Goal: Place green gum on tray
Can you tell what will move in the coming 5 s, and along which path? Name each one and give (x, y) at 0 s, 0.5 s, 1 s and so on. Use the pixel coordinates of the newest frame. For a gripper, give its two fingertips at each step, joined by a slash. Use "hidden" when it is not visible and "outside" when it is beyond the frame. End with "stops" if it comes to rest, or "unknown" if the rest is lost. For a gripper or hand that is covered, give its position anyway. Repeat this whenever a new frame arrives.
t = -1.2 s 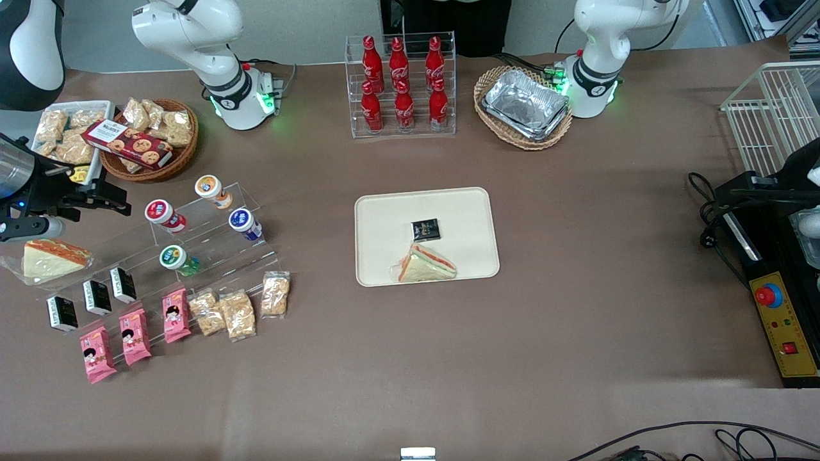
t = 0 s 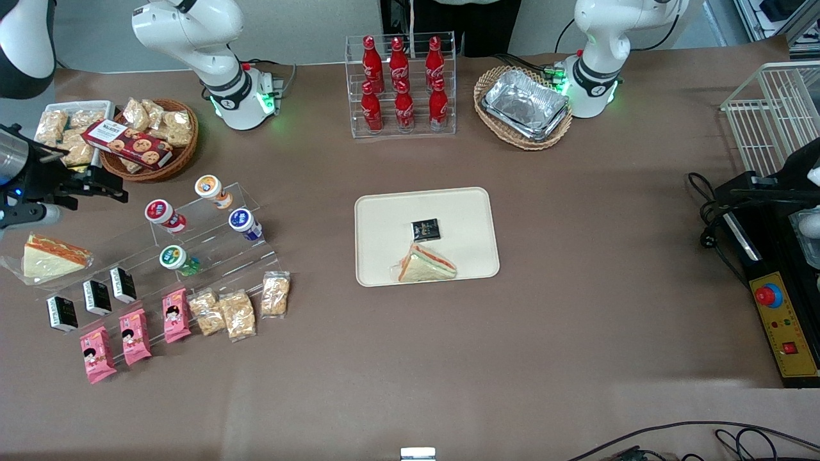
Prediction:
green gum bottle: (178, 260) (178, 260) (178, 260) (178, 260) (178, 260) (178, 260) (178, 260) (178, 260) (172, 257) (165, 244) (214, 214)
gripper: (80, 205)/(126, 199) (83, 193)/(127, 185) (116, 219)/(158, 210) (143, 244)/(181, 237) (148, 257)/(185, 251) (153, 259)/(189, 254) (157, 261)/(191, 256) (164, 261)/(189, 258) (163, 263)/(186, 259) (126, 242)/(152, 236) (176, 211)/(205, 205)

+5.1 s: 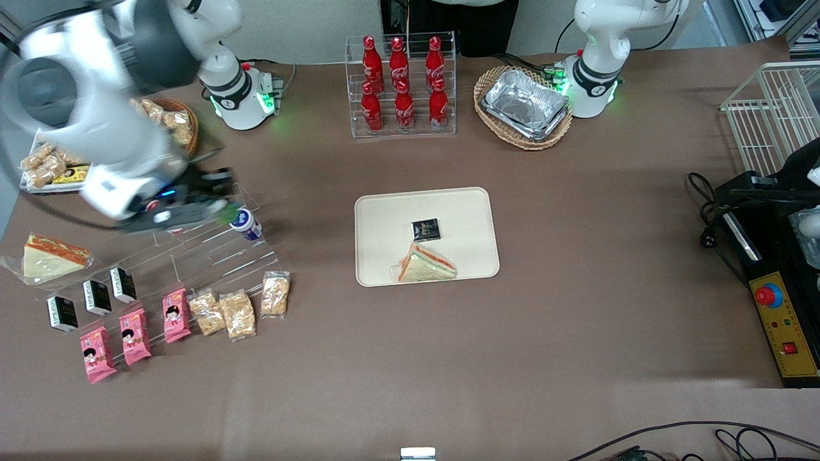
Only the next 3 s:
green gum bottle: (222, 209) (331, 190) hidden hidden hidden hidden (374, 209)
gripper: (198, 204)/(227, 199) (319, 178)/(347, 177) (367, 215)/(389, 215) (366, 212)/(387, 212) (364, 208)/(385, 207) (358, 208)/(390, 207) (320, 203)/(357, 205)

